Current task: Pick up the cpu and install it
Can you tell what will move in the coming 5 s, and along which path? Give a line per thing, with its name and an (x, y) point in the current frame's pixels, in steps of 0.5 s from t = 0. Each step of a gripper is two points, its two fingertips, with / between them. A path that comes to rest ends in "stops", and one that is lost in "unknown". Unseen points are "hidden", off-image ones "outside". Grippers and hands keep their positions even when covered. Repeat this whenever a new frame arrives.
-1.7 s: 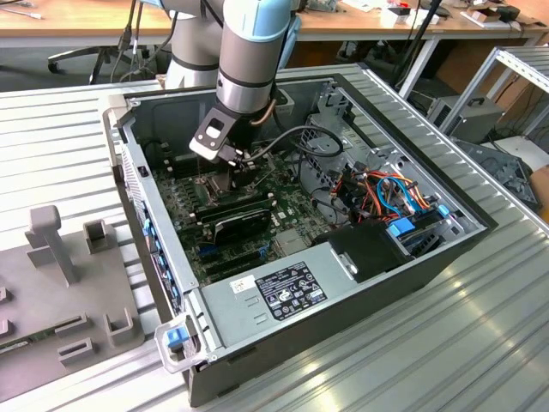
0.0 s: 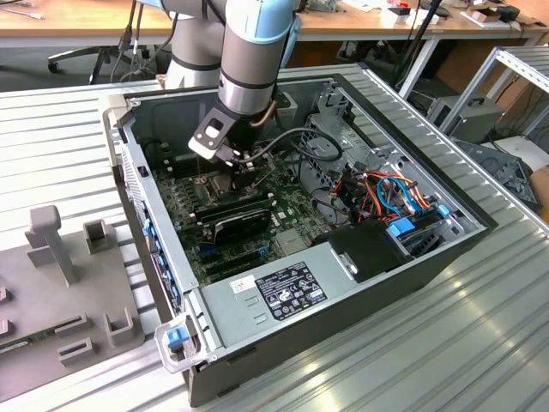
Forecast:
gripper: (235, 190)/(226, 173) (235, 190)/(226, 173) (235, 191)/(226, 174) (236, 193)/(224, 171) (236, 191)/(224, 169) (235, 189)/(225, 171) (232, 185)/(228, 177) (232, 181)/(232, 181) (235, 178)/(235, 178) (238, 173)/(238, 173) (236, 172)/(236, 172)

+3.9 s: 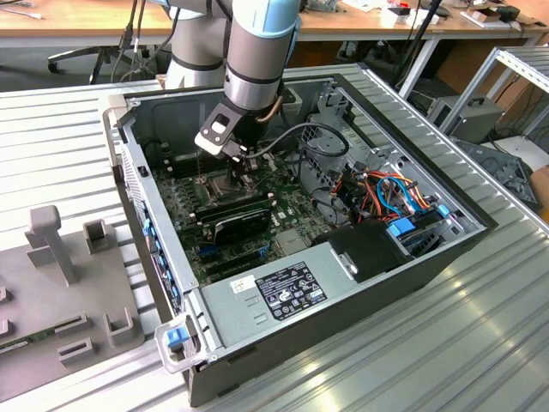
gripper: (234, 179)/(234, 179) (237, 174)/(237, 174) (238, 172)/(238, 172) (230, 172)/(230, 171) (226, 175)/(226, 175) stops

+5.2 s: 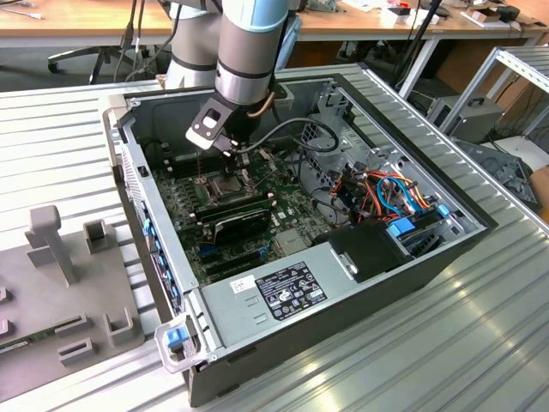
gripper: (227, 175)/(227, 175) (232, 170)/(232, 170) (237, 164)/(237, 164) (239, 161)/(239, 161) (242, 164)/(242, 164) (244, 166)/(244, 166) (244, 166)/(244, 166) (244, 166)/(244, 166) (244, 166)/(244, 166) (248, 162)/(248, 162) (253, 158)/(252, 157)

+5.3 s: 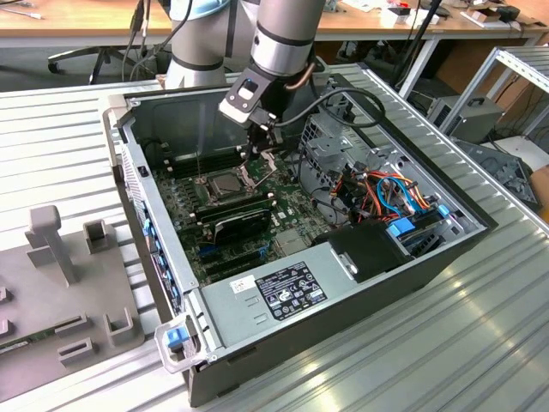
gripper: (253, 157)/(253, 156) (255, 155)/(255, 154) (257, 153)/(257, 153) (264, 152)/(264, 151) (274, 150)/(274, 149) (282, 149)/(282, 149) (285, 151)/(285, 151) (283, 152)/(283, 152) (280, 155)/(280, 155) (277, 157)/(277, 157) (274, 158)/(274, 157)

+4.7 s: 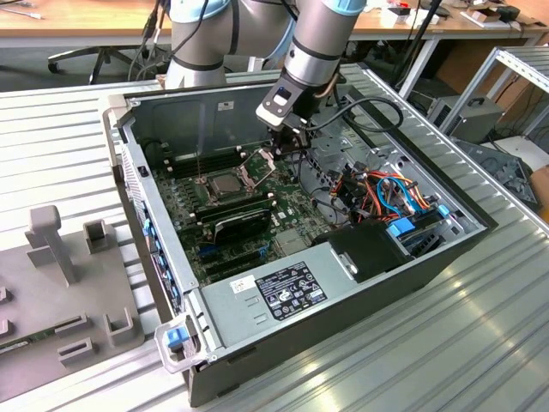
hinged metal CPU socket load plate: (256, 168) (255, 168) (254, 167) (253, 167) (252, 166) (251, 166) (250, 166) (245, 169) (239, 174) (233, 178) (227, 183)
gripper: (276, 157)/(276, 157) (273, 158)/(273, 158) (271, 158)/(271, 157) (269, 157)/(268, 157) (266, 158)/(266, 158) (264, 159)/(263, 158) (261, 159)/(261, 159) (257, 160)/(257, 160) (255, 161)/(254, 160) (252, 161)/(252, 161) (249, 162)/(249, 162)

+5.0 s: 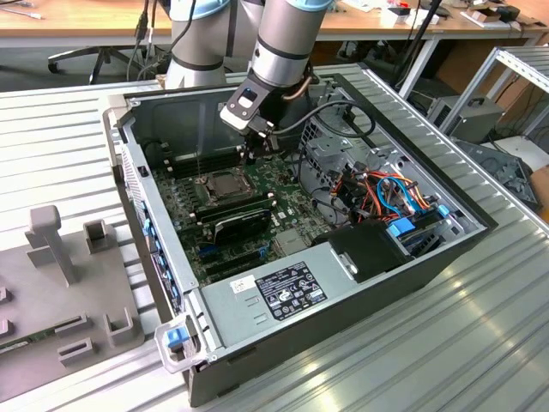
gripper: (249, 162)/(249, 162) (249, 162)/(249, 162) (244, 165)/(244, 165) (231, 169)/(231, 169) (222, 173)/(222, 173) (220, 176)/(220, 176) (220, 178)/(220, 177) stops

